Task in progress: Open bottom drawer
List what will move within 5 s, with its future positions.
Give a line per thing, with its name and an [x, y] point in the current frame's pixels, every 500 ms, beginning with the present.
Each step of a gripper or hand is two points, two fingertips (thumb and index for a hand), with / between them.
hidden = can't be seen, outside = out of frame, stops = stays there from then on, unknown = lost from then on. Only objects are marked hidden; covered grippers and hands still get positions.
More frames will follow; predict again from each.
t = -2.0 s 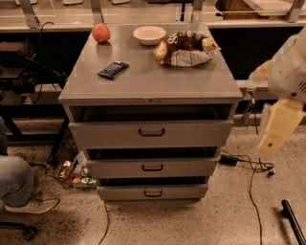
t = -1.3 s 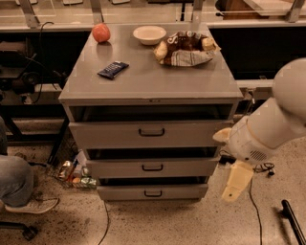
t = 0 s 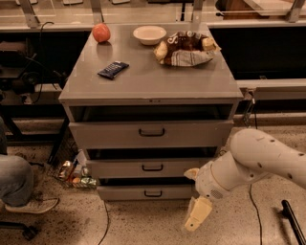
robot gripper: [185, 174]/[187, 229] [184, 194]/[183, 243] [180, 205]/[179, 243] [176, 212]/[177, 243] [175, 210]/[175, 243] [173, 205]/[172, 243] [171, 197]/[170, 238] [173, 192]/[170, 232] [176, 187]/[174, 226] [177, 183]/[174, 221] [176, 181]/[174, 218]

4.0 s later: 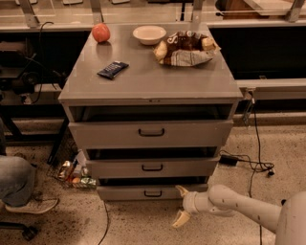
grey drawer with black handle: [153, 190] [153, 190] [153, 190] [153, 190] [153, 190] [153, 190] [153, 192] [153, 194] [153, 198] [153, 199] [153, 201]
robot gripper: [176, 187]/[174, 226] [177, 183]/[174, 221] [176, 181]/[174, 218] [175, 179]/[172, 216] [173, 178]/[170, 214] [170, 180]/[167, 203] [169, 184]/[166, 200] [168, 190]/[167, 203] [169, 197]/[167, 209] [169, 200]/[168, 212] [170, 203]/[168, 216]
human hand: outside outside outside [3, 130]/[2, 142] [6, 137]/[6, 145] outside outside outside outside outside outside

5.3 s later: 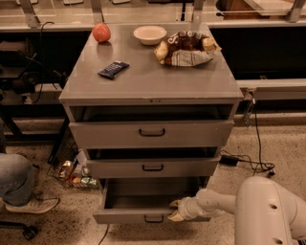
grey drawer with black handle: [153, 201] [152, 204] [152, 206] [152, 208] [152, 210] [152, 211] stops
robot gripper: [170, 205]/[168, 218] [170, 211]/[168, 223] [170, 214]/[168, 227] [170, 219]/[168, 232] [171, 221]/[169, 234] [171, 224]/[169, 237] [171, 226]/[168, 240] [171, 226]/[168, 240] [171, 226]/[168, 240] [173, 221]/[168, 243] [179, 212]/[175, 243]

